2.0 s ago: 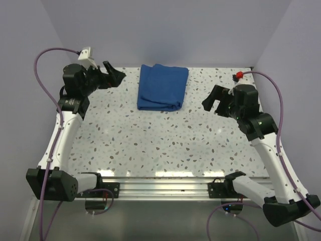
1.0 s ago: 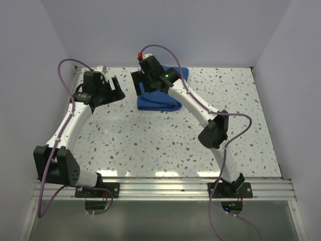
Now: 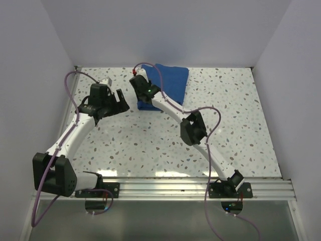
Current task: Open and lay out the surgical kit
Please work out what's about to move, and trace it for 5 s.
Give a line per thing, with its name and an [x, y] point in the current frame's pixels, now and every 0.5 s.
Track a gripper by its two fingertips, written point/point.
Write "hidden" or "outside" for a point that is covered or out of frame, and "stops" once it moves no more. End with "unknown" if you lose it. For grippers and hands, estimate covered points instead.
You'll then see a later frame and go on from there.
blue surgical drape: [162, 88] [166, 87] [173, 87] [183, 90] [183, 90] [174, 92] [148, 96] [145, 98] stops
robot's left gripper: [115, 111]/[129, 107] [116, 108]/[130, 104] [132, 84]/[145, 83] [167, 95]/[179, 98] [161, 101]/[171, 104] [161, 92]/[162, 92] [82, 107]/[97, 99] [81, 87]/[97, 80] [72, 80]/[83, 73] [82, 84]/[90, 76] [102, 92]/[112, 85]
robot's right gripper: [143, 95]/[150, 93] [157, 84]/[158, 83] [213, 76]/[215, 77] [221, 108]/[237, 111] [224, 99]/[241, 104] [224, 98]/[240, 102] [210, 71]/[226, 76] [201, 91]/[215, 96] [203, 94]/[217, 100] [200, 92]/[214, 98] [190, 79]/[202, 86]

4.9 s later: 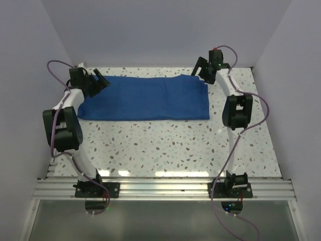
blue surgical drape: [144, 98] [144, 98] [144, 98] [146, 96] [152, 104] [161, 119] [167, 129] stops
steel tray with orange liner: hidden hidden hidden hidden hidden [154, 111] [157, 117] stops
ring-handled steel forceps: hidden hidden hidden hidden hidden [165, 112] [170, 119] stops
steel surgical scissors: hidden hidden hidden hidden hidden [162, 111] [167, 118] stops
robot's left gripper: [99, 91]/[109, 84] [98, 100]/[110, 94] [97, 106]/[109, 100] [95, 106]/[108, 99] [85, 94]/[98, 86] [69, 100]/[84, 88] [91, 114]/[104, 105] [118, 89]/[131, 84] [131, 92]/[144, 89] [130, 96]/[142, 94] [133, 101]/[138, 100]
robot's right gripper: [192, 75]/[204, 81] [189, 78]/[200, 84] [193, 81]/[195, 82] [195, 78]/[195, 78] [189, 101]/[189, 101] [220, 152]/[221, 152] [211, 148]/[230, 153] [208, 140]/[226, 145] [208, 135]/[227, 140] [205, 133]/[224, 137] [205, 132]/[224, 136]

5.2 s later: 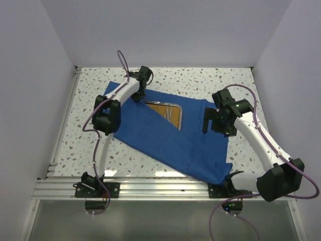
blue surgical drape: [167, 129] [167, 129] [166, 129] [165, 129] [165, 126] [165, 114] [166, 115] [178, 120] [178, 123] [176, 124] [176, 125]
steel tray with orange liner: [157, 117] [157, 117] [157, 117] [157, 117] [157, 114] [158, 105] [165, 100] [171, 97] [174, 97] stops
ring-handled steel forceps: [170, 119] [170, 119] [170, 119] [169, 119] [169, 115] [169, 104] [176, 100] [182, 97] [185, 98] stops
steel surgical scissors: [167, 118] [167, 118] [167, 118] [166, 118] [166, 115] [166, 103] [173, 99] [179, 96] [182, 97] stops
robot's left gripper: [134, 101]/[135, 100] [112, 100]/[112, 99] [101, 146]/[101, 146] [103, 151]/[103, 151] [106, 147]/[106, 147] [112, 138]/[112, 138] [117, 157]/[117, 157] [117, 161]/[117, 161] [112, 159]/[112, 159] [105, 155]/[119, 154] [118, 114]/[135, 111]
robot's right gripper: [205, 132]/[224, 135] [196, 124]/[213, 126] [215, 114]/[230, 120] [220, 117]/[227, 121] [218, 109]/[218, 109] [211, 87]/[211, 87] [221, 88]/[221, 88] [225, 82]/[225, 82] [230, 87]/[230, 87] [232, 83]/[239, 92] [227, 84]/[235, 93]

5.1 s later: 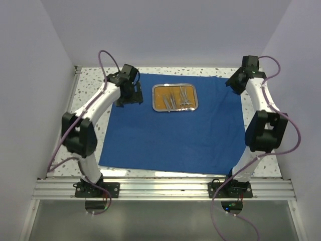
steel tray with orange liner: [175, 97] [175, 97] [175, 97] [175, 97] [175, 97] [175, 97] [174, 97] [169, 97] stops
ring-handled steel forceps: [186, 98] [186, 98] [186, 98] [186, 98] [186, 98] [186, 98] [185, 98] [180, 97] stops
robot's left gripper: [124, 107]/[139, 104] [125, 99]/[136, 96] [100, 101]/[109, 97] [99, 101]/[111, 96] [112, 94]/[122, 89] [123, 92]/[123, 92] [118, 93]/[118, 93] [110, 95]/[113, 93] [98, 98]/[110, 91] [103, 104]/[116, 97] [103, 113]/[117, 106]
robot's right gripper: [227, 86]/[232, 91] [208, 101]/[208, 101] [205, 92]/[205, 92] [202, 93]/[203, 94] [203, 98]/[204, 99] [204, 98]/[205, 98] [203, 92]/[204, 93] [197, 90]/[199, 91] [178, 84]/[185, 87] [178, 90]/[183, 91] [179, 93]/[184, 94]

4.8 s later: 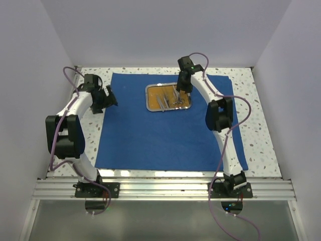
ring-handled steel forceps: [180, 97] [180, 97] [179, 98] [181, 95] [185, 95] [167, 141] [165, 143] [170, 147] stops
robot's left gripper: [103, 111]/[117, 105] [103, 113]/[117, 107] [103, 113]/[117, 107] [104, 113]/[117, 107] [106, 113]/[119, 107] [110, 99]/[124, 93] [115, 99]/[129, 94] [114, 98]/[128, 93] [113, 98]/[127, 92] [111, 106]/[126, 101] [111, 108]/[126, 103]
robot's right gripper: [180, 92]/[185, 93] [176, 95]/[182, 96] [179, 96]/[179, 96] [183, 90]/[183, 90] [186, 88]/[186, 88] [168, 139]/[168, 139] [163, 137]/[163, 137] [163, 141]/[178, 141] [154, 91]/[170, 92] [176, 92]/[187, 93] [173, 96]/[181, 96]

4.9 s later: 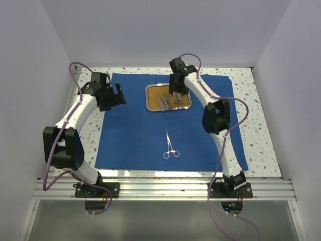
steel surgical scissors: [176, 97] [176, 98] [175, 99] [178, 97] [176, 100] [176, 102] [179, 103] [179, 104] [181, 103] [182, 98] [181, 102]
robot's right gripper: [173, 94]/[182, 95] [175, 98]/[179, 98] [176, 99]/[176, 99] [179, 97]/[179, 97] [175, 93]/[180, 93] [176, 103]/[183, 102] [179, 102]/[182, 101] [178, 103]/[182, 103] [183, 102]/[183, 102] [174, 93]/[185, 94] [179, 104]/[184, 104]

